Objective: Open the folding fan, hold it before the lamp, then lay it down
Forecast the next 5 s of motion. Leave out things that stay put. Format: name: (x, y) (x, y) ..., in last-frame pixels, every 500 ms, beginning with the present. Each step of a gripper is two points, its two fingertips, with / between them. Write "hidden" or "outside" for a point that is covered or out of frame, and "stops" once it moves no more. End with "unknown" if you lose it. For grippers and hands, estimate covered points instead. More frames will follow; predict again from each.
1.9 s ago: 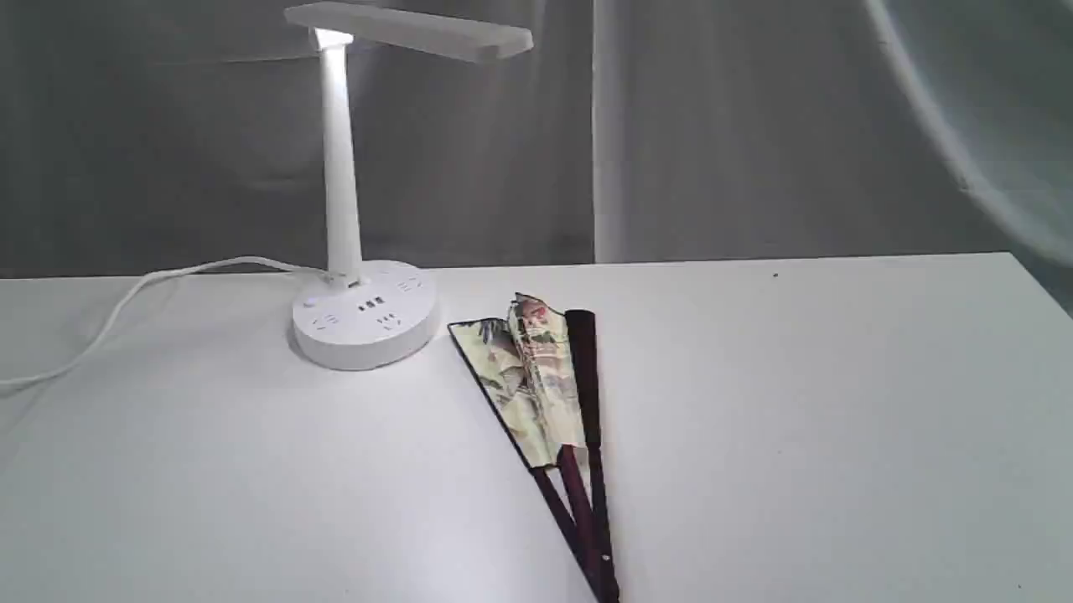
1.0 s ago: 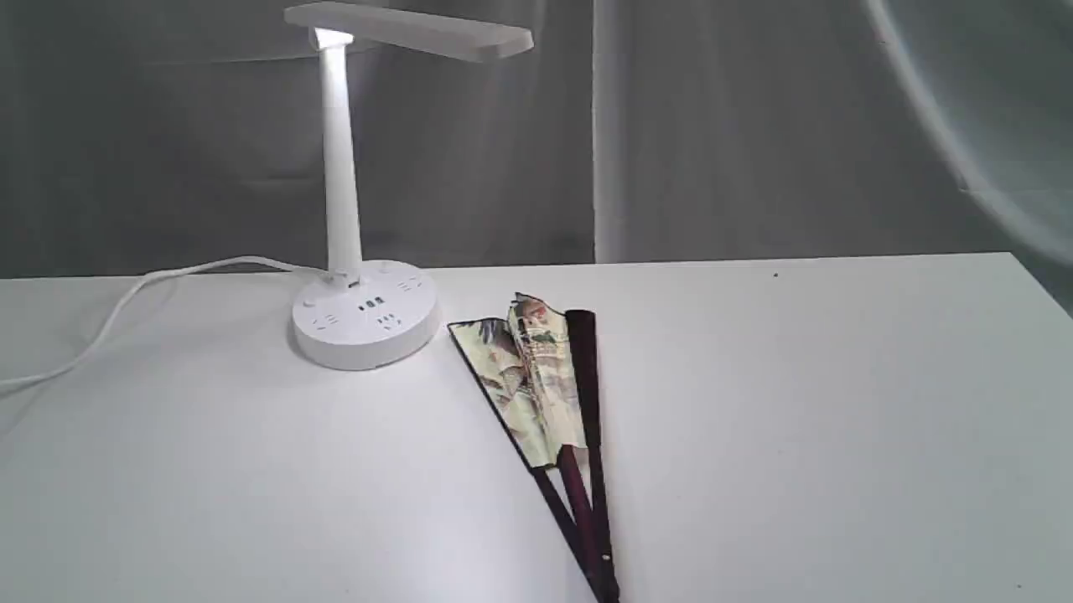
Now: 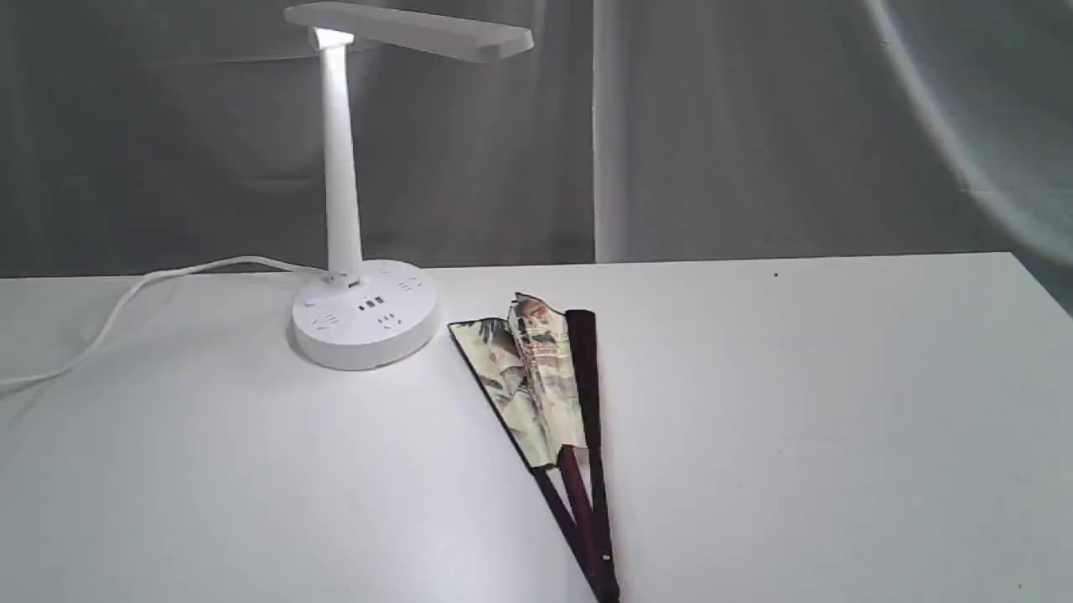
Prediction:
robot's left gripper: outside outside outside outside (78, 520)/(78, 520) (275, 516)/(276, 516) (346, 431)/(378, 431) (427, 385)/(454, 384) (466, 390)/(485, 391) (484, 407)/(503, 409) (496, 388)/(515, 389)
robot's right gripper: outside outside outside outside (964, 395)/(1004, 405) (861, 416)/(909, 438) (766, 437)/(803, 466) (711, 440)/(741, 472) (668, 405)/(698, 437) (598, 412)/(646, 452) (586, 393)/(633, 436)

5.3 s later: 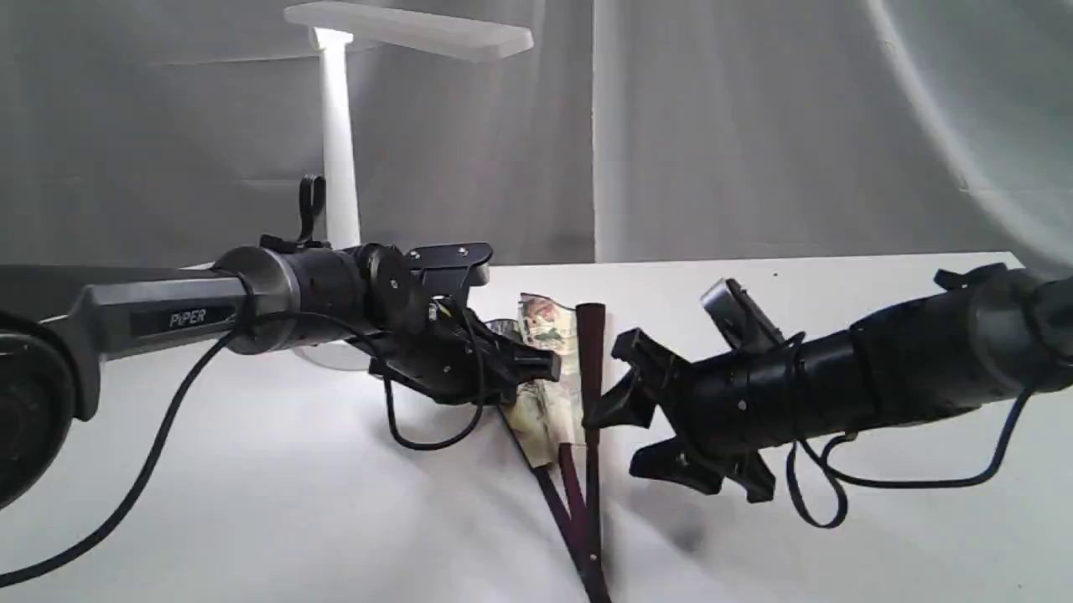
painted folding fan: (553, 417) (553, 417) (553, 417) (555, 417) (557, 413) (557, 405) (534, 424) (536, 393) (547, 348) (558, 373) (622, 387)
robot's left gripper: (503, 399)/(522, 399) (504, 398)/(522, 398) (504, 400)/(522, 400) (505, 403)/(523, 403) (506, 408)/(524, 407) (507, 405)/(525, 405) (485, 375)/(510, 377) (417, 368)/(443, 368) (350, 352)/(379, 351) (329, 356)/(339, 356) (409, 336)/(409, 336)
robot's right gripper: (583, 424)/(628, 469) (577, 415)/(613, 464) (567, 392)/(598, 440) (568, 368)/(597, 414) (558, 350)/(582, 395) (568, 370)/(574, 380) (547, 377)/(550, 383) (573, 352)/(576, 358) (551, 299)/(553, 305) (552, 312)/(554, 319) (646, 329)/(648, 336)

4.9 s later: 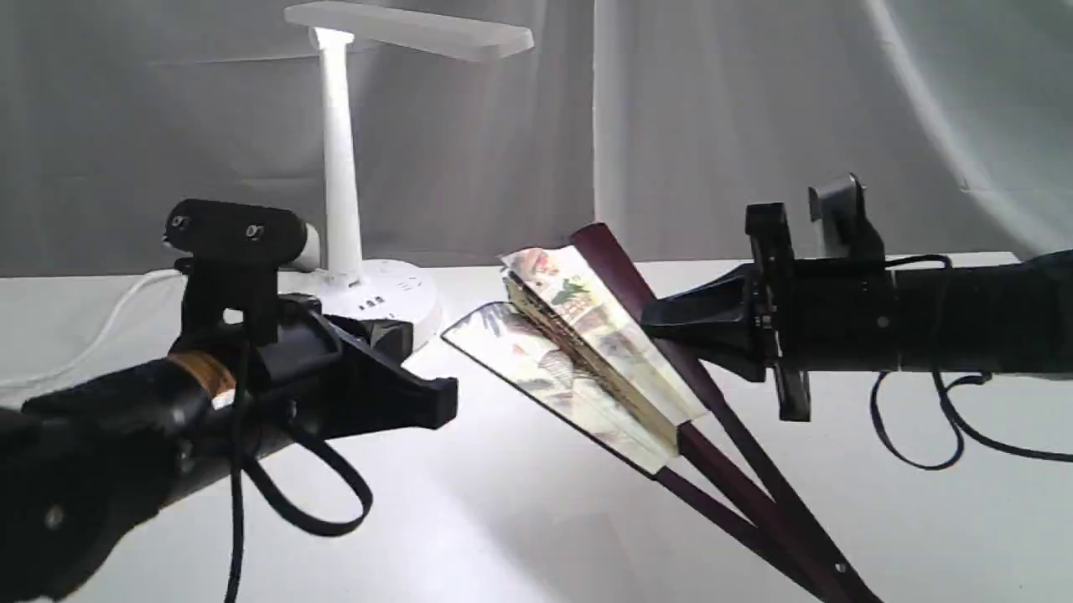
painted folding fan: (622, 389) (624, 382) (624, 381) (624, 380) (624, 382) (626, 385) (630, 389) (644, 390) (656, 392) (652, 387) (648, 378)
robot's left gripper: (411, 337)/(411, 337) (395, 381)/(395, 381) (391, 396)/(428, 382) (466, 414)/(486, 380) (484, 374)/(482, 313) (525, 372)/(520, 331) (526, 345)/(525, 342) (562, 333)/(562, 331) (557, 334)/(557, 332) (554, 333)/(554, 331) (549, 316)/(549, 314)
robot's right gripper: (637, 322)/(640, 329) (646, 315)/(648, 322) (646, 314)/(648, 322) (646, 315)/(648, 321) (646, 317)/(648, 323) (646, 318)/(648, 324) (646, 318)/(648, 325) (643, 305)/(651, 335) (643, 300)/(650, 333) (651, 319)/(652, 324) (651, 315)/(652, 321)

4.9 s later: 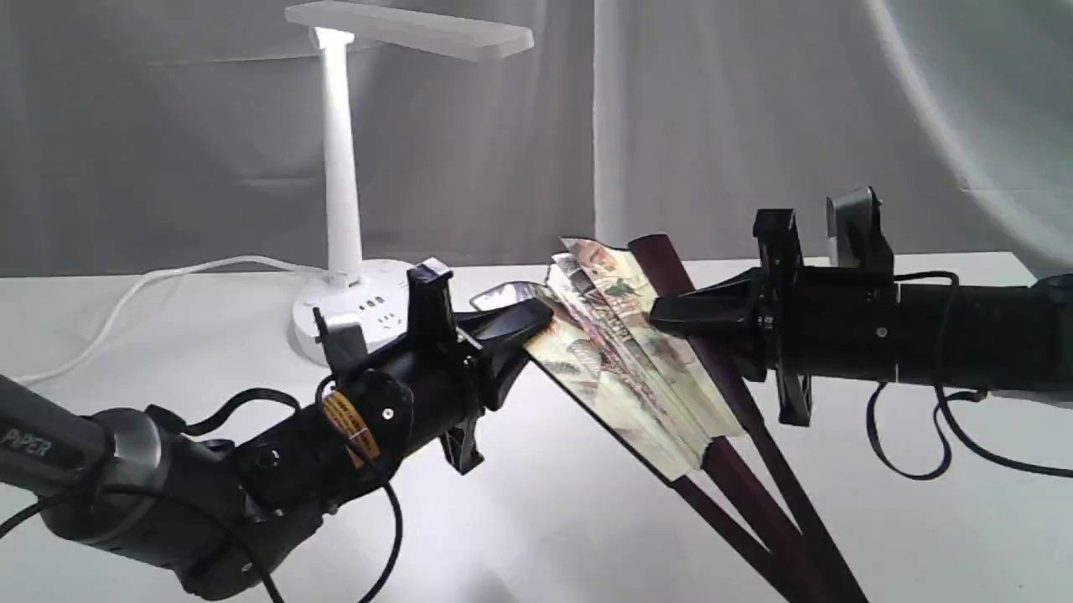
painted folding fan: (652, 385) (632, 348) (614, 315) (616, 291) (614, 272) (614, 264) (617, 260) (592, 252) (533, 238) (485, 217) (451, 198)
robot's left gripper: (551, 319)/(550, 317) (515, 296)/(515, 294) (419, 301)/(419, 298) (332, 306)/(331, 304) (315, 344)/(315, 342) (290, 356)/(289, 353) (286, 358)/(285, 356) (244, 325)/(243, 323) (171, 370)/(170, 367) (80, 308)/(78, 305) (22, 279)/(21, 277)
robot's right gripper: (652, 316)/(653, 322) (649, 264)/(650, 270) (723, 242)/(724, 249) (802, 222)/(802, 229) (870, 208)/(869, 215) (903, 208)/(902, 215) (910, 208)/(909, 215) (907, 204)/(906, 211) (844, 214)/(844, 221) (827, 165)/(826, 172) (793, 157)/(792, 165)

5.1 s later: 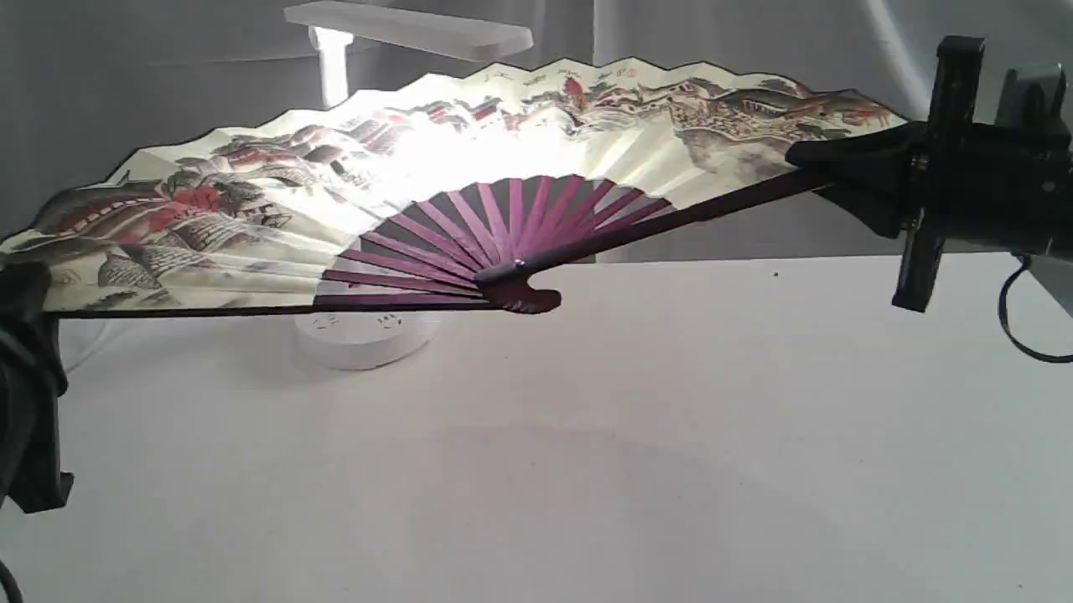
painted folding fan: (444, 194) (439, 208) (439, 208) (439, 208) (439, 208) (439, 208) (458, 235) (513, 274) (608, 314) (659, 359) (668, 391)
robot's left gripper: (22, 280)/(21, 277) (21, 310)/(20, 308) (21, 309)/(20, 307) (21, 309)/(20, 307) (20, 309)/(19, 306) (21, 308)/(20, 306) (39, 322)/(38, 319) (135, 371)/(135, 369) (263, 362)/(263, 360) (333, 387)/(333, 385) (341, 437)/(342, 416)
robot's right gripper: (793, 158)/(792, 165) (788, 163)/(787, 170) (788, 163)/(787, 170) (788, 163)/(787, 170) (788, 163)/(787, 170) (788, 162)/(787, 170) (788, 164)/(788, 171) (808, 223)/(809, 230) (913, 299)/(914, 306) (949, 337)/(951, 344) (941, 383)/(943, 390)

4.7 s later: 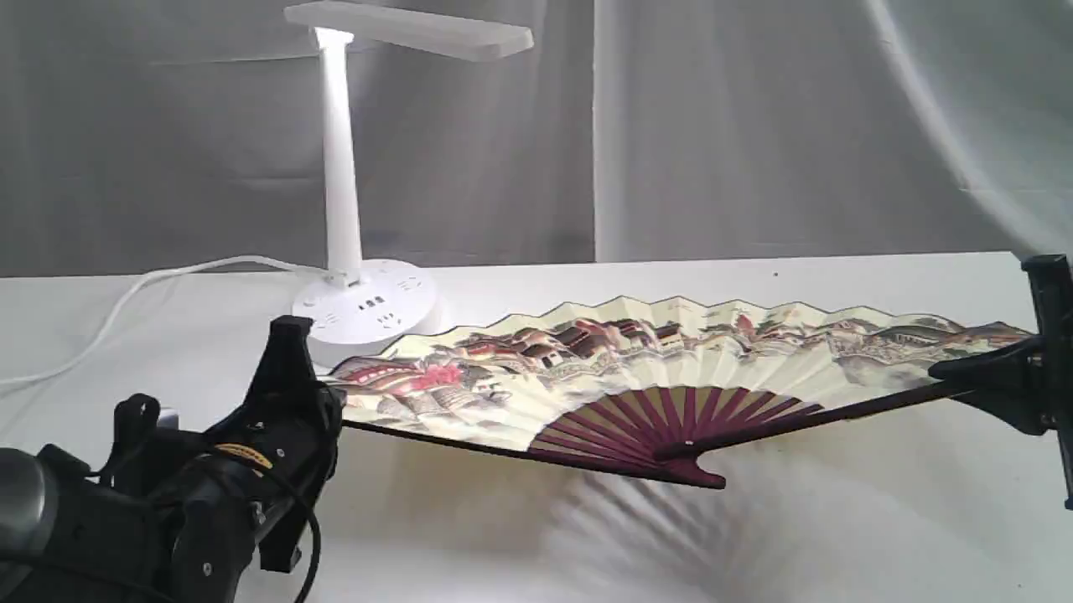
painted folding fan: (664, 380) (671, 399) (683, 413) (692, 425) stops
robot's left gripper: (338, 403)/(338, 400) (341, 466)/(346, 414) (333, 478)/(360, 400) (303, 444)/(343, 370) (289, 405)/(351, 348) (287, 417)/(369, 386) (318, 436)/(358, 433) (154, 434)/(154, 434) (17, 469)/(17, 469) (12, 476)/(12, 476) (10, 496)/(10, 496)
robot's right gripper: (940, 371)/(942, 378) (945, 387)/(947, 394) (953, 406)/(964, 428) (951, 411)/(1000, 484) (960, 477)/(1028, 548) (929, 435)/(994, 478) (901, 504)/(958, 520) (910, 523)/(934, 527) (1010, 472)/(1035, 470) (1036, 489)/(1037, 489) (1071, 467)/(1071, 467)

